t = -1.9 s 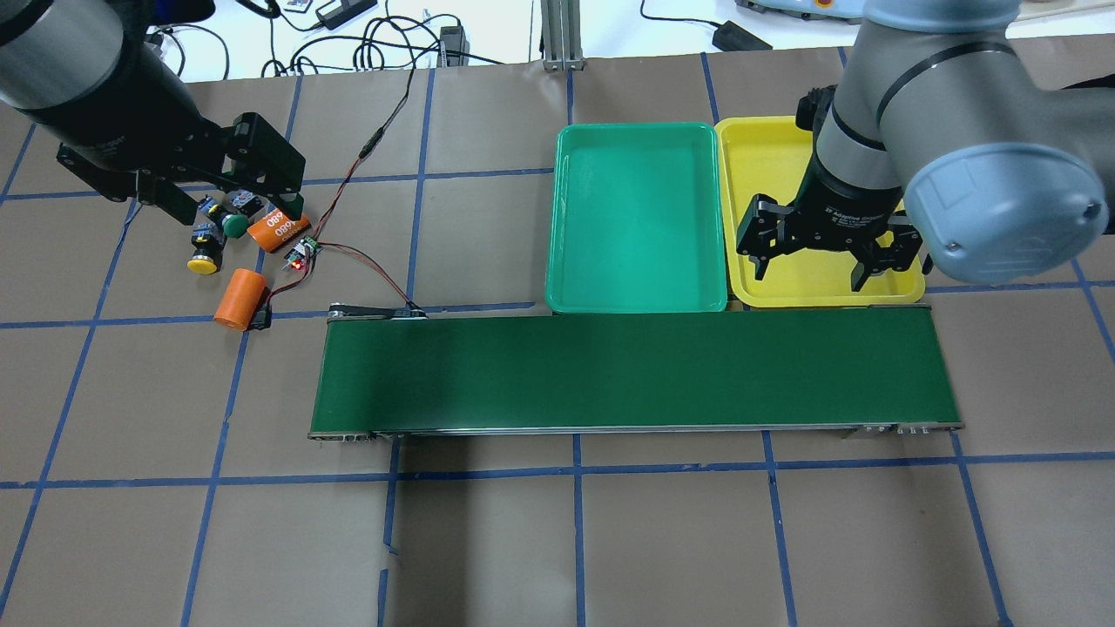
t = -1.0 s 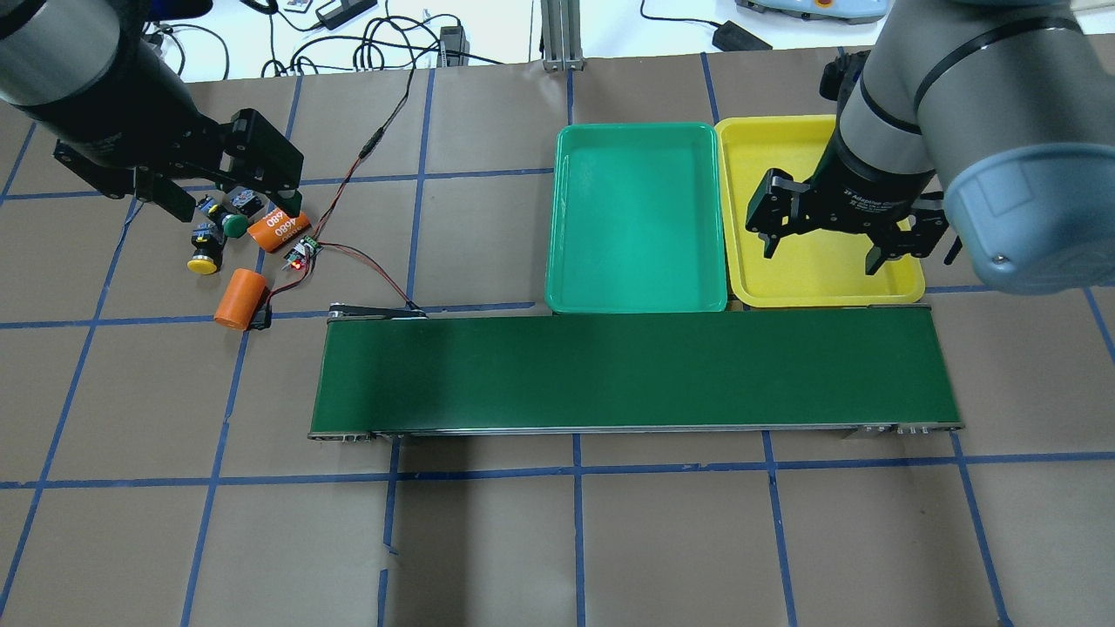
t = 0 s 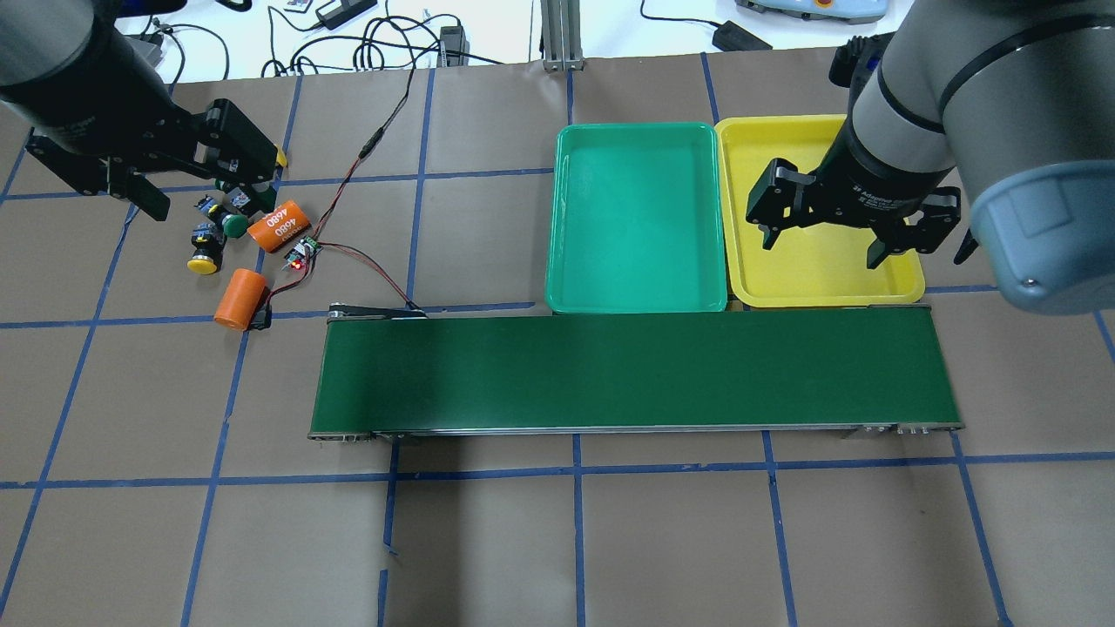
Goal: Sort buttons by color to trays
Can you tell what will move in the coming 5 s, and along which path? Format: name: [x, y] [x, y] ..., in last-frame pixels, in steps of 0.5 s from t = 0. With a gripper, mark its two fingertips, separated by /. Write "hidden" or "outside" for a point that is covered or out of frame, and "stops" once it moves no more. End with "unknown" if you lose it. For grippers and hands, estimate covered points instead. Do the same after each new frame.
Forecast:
plain orange cylinder: [240, 298] [240, 298] [240, 298] [240, 298] [240, 298] [237, 295] [232, 291] [231, 291] [286, 330] [341, 369] [367, 380]
robot's left gripper: [172, 212]/[269, 205] [171, 183]/[254, 182] [161, 206]/[223, 212] [179, 272]/[227, 278] [198, 290]/[242, 300] [211, 300]/[249, 309] [219, 303]/[243, 309] [219, 297]/[239, 311] [307, 359]/[321, 383] [339, 378]/[354, 402] [314, 320]/[342, 355]
robot's right gripper: [772, 241]/[866, 259] [777, 245]/[871, 262] [785, 265]/[880, 281] [792, 268]/[891, 284] [797, 289]/[899, 307] [793, 283]/[893, 299] [802, 271]/[902, 281] [800, 256]/[900, 265] [785, 234]/[880, 246] stops

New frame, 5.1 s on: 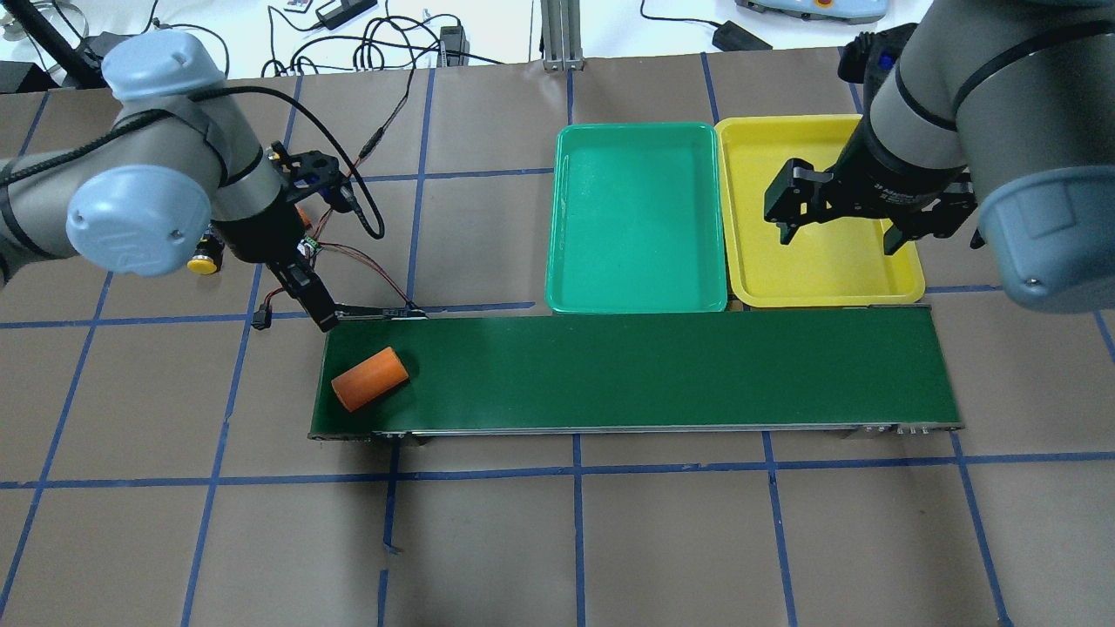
plain orange cylinder: [369, 378] [380, 376] [395, 376] [407, 376] [417, 376] [434, 376] [447, 374] [459, 371] [469, 369] [482, 367] [495, 367]
orange cylinder marked 4680: [277, 225] [278, 225] [281, 225] [282, 225] [282, 223] [278, 223] [317, 291] [356, 344] [371, 377] [383, 389] [390, 374]
robot's left gripper: [302, 293]/[331, 328] [260, 207]/[282, 238] [246, 214]/[260, 243] [256, 216]/[268, 246] [264, 227]/[272, 246] [257, 224]/[264, 244] [290, 297]/[295, 323] [327, 340]/[335, 368] [330, 336]/[348, 383] [272, 291]/[294, 331] [207, 240]/[231, 269]
robot's right gripper: [788, 235]/[882, 246] [787, 235]/[881, 246] [785, 224]/[878, 236] [785, 212]/[878, 224] [785, 211]/[878, 222] [785, 212]/[878, 223] [784, 212]/[878, 224] [784, 212]/[878, 224] [783, 217]/[876, 228] [780, 223]/[873, 234] [779, 230]/[871, 241]

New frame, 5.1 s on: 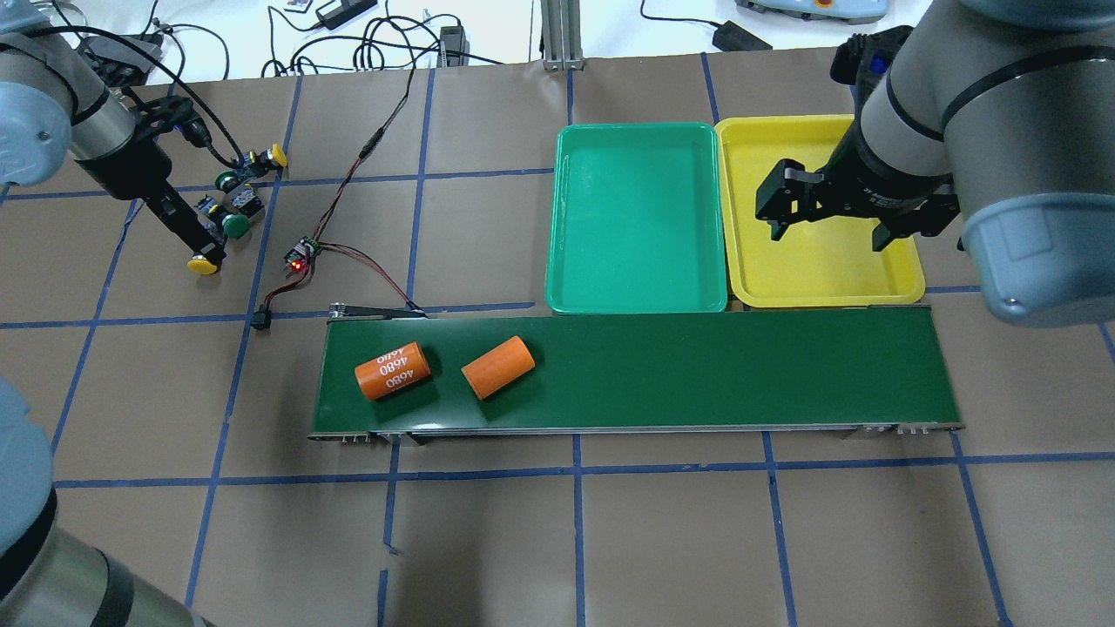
plain orange cylinder: [498, 367] [511, 367] [523, 367] [535, 366] [547, 366] [560, 366] [572, 366] [585, 366] [601, 366] [615, 364] [629, 363]
orange cylinder marked 4680: [392, 371] [401, 365] [415, 366] [428, 368] [442, 371] [456, 372] [469, 373] [482, 373] [496, 373] [510, 371] [524, 371]
yellow push button: [206, 249] [206, 249] [205, 252] [204, 254] [204, 257] [270, 308] [347, 366] [369, 399] [383, 397] [397, 397] [411, 396]
robot's left gripper: [198, 232]/[222, 260] [190, 229]/[216, 255] [192, 240]/[219, 264] [199, 250]/[212, 260] [199, 269]/[218, 274] [267, 323]/[293, 324] [350, 387]/[378, 388] [347, 371]/[396, 373] [278, 287]/[343, 283] [207, 210]/[266, 206] [184, 198]/[229, 211]
robot's right gripper: [779, 231]/[871, 241] [781, 235]/[873, 245] [779, 263]/[870, 273] [778, 269]/[869, 279] [777, 270]/[867, 281] [774, 259]/[864, 270] stops

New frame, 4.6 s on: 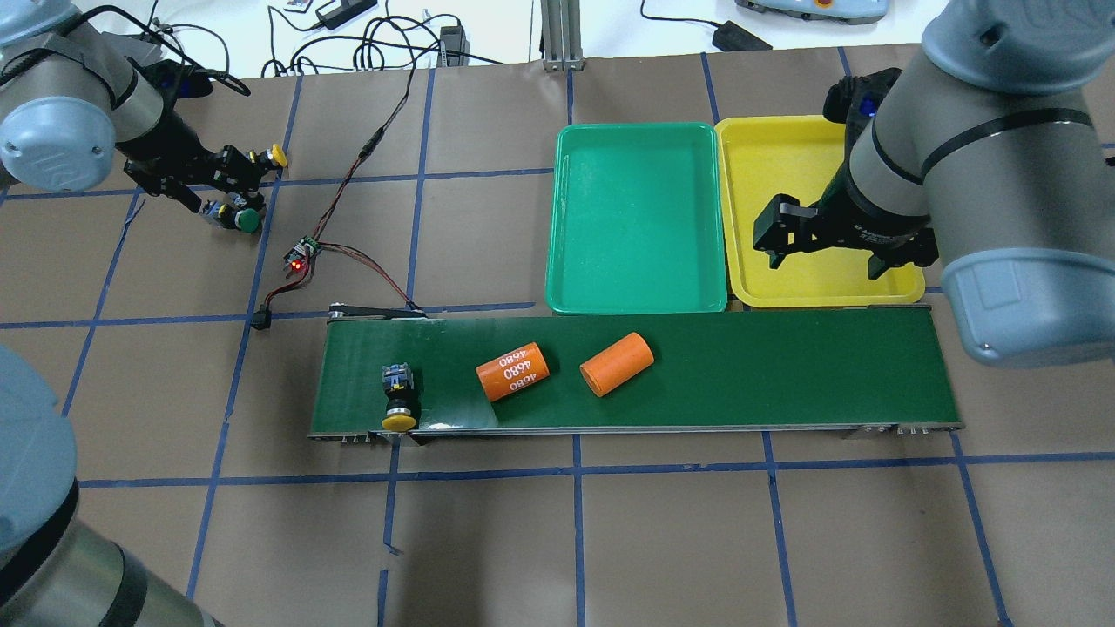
plain orange cylinder: [617, 364] [630, 363] [644, 362] [659, 362] [673, 362] [687, 361] [702, 361] [717, 361] [730, 361] [744, 360] [753, 359]
orange cylinder marked 4680: [512, 371] [526, 371] [540, 371] [555, 370] [570, 369] [584, 369] [598, 368] [611, 367] [624, 367] [638, 367] [649, 367]
yellow push button: [399, 397] [413, 396] [427, 395] [442, 395] [456, 395] [470, 394] [485, 394] [499, 394] [511, 394] [525, 394] [537, 394]
green push button: [233, 216] [233, 216] [234, 215] [237, 213] [238, 211] [249, 221] [290, 269] [332, 315] [372, 353] [387, 379] [400, 376]
robot's left gripper: [203, 207]/[260, 204] [183, 198]/[227, 214] [204, 213]/[241, 232] [209, 213]/[247, 228] [218, 219]/[256, 228] [207, 220]/[246, 225] [227, 263]/[275, 261] [313, 328]/[367, 325] [348, 360]/[405, 358] [284, 284]/[350, 279] [224, 210]/[283, 210]
robot's right gripper: [777, 259]/[867, 269] [777, 260]/[867, 270] [777, 263]/[866, 273] [778, 264]/[867, 275] [786, 268]/[875, 277] [787, 280]/[875, 290] [786, 289]/[873, 298] [784, 297]/[872, 307] stops

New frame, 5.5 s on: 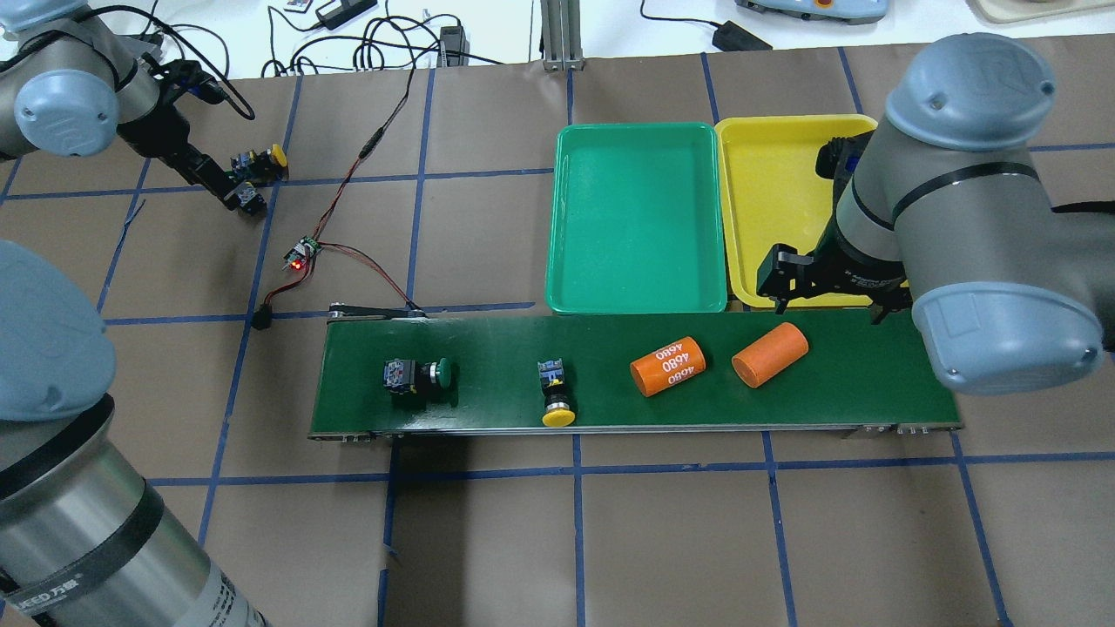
plain orange cylinder: [768, 354] [783, 353] [796, 353] [809, 352] [821, 352] [835, 352] [843, 352] [855, 348] [867, 344] [880, 341] [893, 339]
orange cylinder marked 4680: [667, 366] [680, 365] [693, 365] [706, 364] [719, 364] [732, 364] [740, 364] [755, 363] [771, 363] [786, 362] [799, 362]
yellow push button: [556, 394] [569, 392] [582, 392] [595, 392] [607, 392] [620, 392] [628, 392] [648, 355] [668, 315] [724, 237] [815, 183]
green push button: [418, 376] [431, 374] [444, 374] [457, 374] [469, 374] [481, 374] [489, 373] [503, 373] [518, 373] [532, 373] [544, 373]
green push button: [242, 195] [242, 195] [242, 196] [242, 196] [238, 202] [259, 259] [297, 300] [339, 327] [383, 354] [413, 371] [424, 371]
robot's left gripper: [200, 183]/[237, 204] [209, 178]/[234, 208] [218, 183]/[242, 214] [225, 191]/[246, 215] [217, 216]/[249, 228] [246, 284]/[292, 283] [324, 348]/[378, 347] [357, 378]/[412, 378] [312, 314]/[376, 318] [216, 187]/[279, 184] [202, 142]/[259, 134]
robot's right gripper: [783, 305]/[869, 315] [773, 286]/[860, 296] [732, 245]/[819, 253] [638, 278]/[720, 284] [601, 318]/[677, 326] [603, 353]/[676, 360] [602, 363]/[671, 369] [622, 388]/[658, 392] [630, 365]/[655, 369] [708, 233]/[734, 238] [806, 176]/[829, 180]

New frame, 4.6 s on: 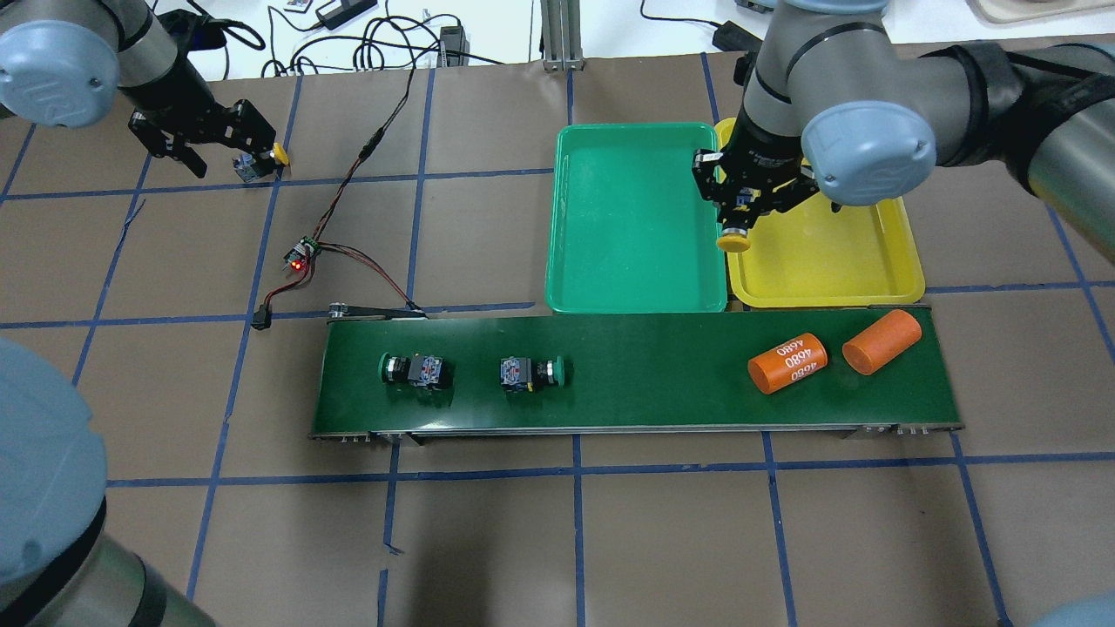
plain orange cylinder: [882, 341] [894, 339] [906, 336] [918, 333] [932, 333] [956, 346] [1017, 352] [1021, 334] hidden hidden hidden
orange cylinder marked 4680: [788, 362] [800, 362] [815, 361] [829, 361] [844, 361] [857, 361] [873, 361] [885, 361] [900, 361] [914, 362] [927, 362]
yellow push button: [737, 221] [815, 185] [815, 194] [815, 199] [815, 199] hidden hidden hidden [815, 199] stops
green push button: [533, 373] [546, 373] [560, 371] [573, 371] [586, 371] [600, 371] [614, 371] [625, 371] [640, 371] [655, 371] [669, 371]
green push button: [415, 371] [426, 371] [439, 370] [452, 369] [466, 369] [479, 369] [494, 369] [505, 369] [519, 369] [534, 368] [549, 367]
yellow push button: [260, 162] [260, 162] [260, 162] [260, 162] [262, 163] [263, 167] [285, 210] [319, 289] [358, 332] [386, 352] [404, 359]
robot's left gripper: [209, 175]/[272, 172] [204, 145]/[261, 137] [216, 158]/[269, 146] [228, 160]/[279, 146] [238, 165]/[286, 152] [248, 174]/[291, 163] [258, 208]/[309, 199] [306, 310]/[362, 310] [345, 339]/[399, 343] [341, 341]/[405, 346] [319, 306]/[389, 312]
robot's right gripper: [722, 219]/[747, 224] [812, 177]/[834, 181] [804, 186]/[861, 195] [807, 181]/[885, 193] [781, 203]/[866, 229] [741, 240]/[824, 272] [732, 285]/[805, 327] [678, 307]/[735, 358] [657, 326]/[707, 377] [649, 330]/[697, 380] [650, 340]/[698, 389]

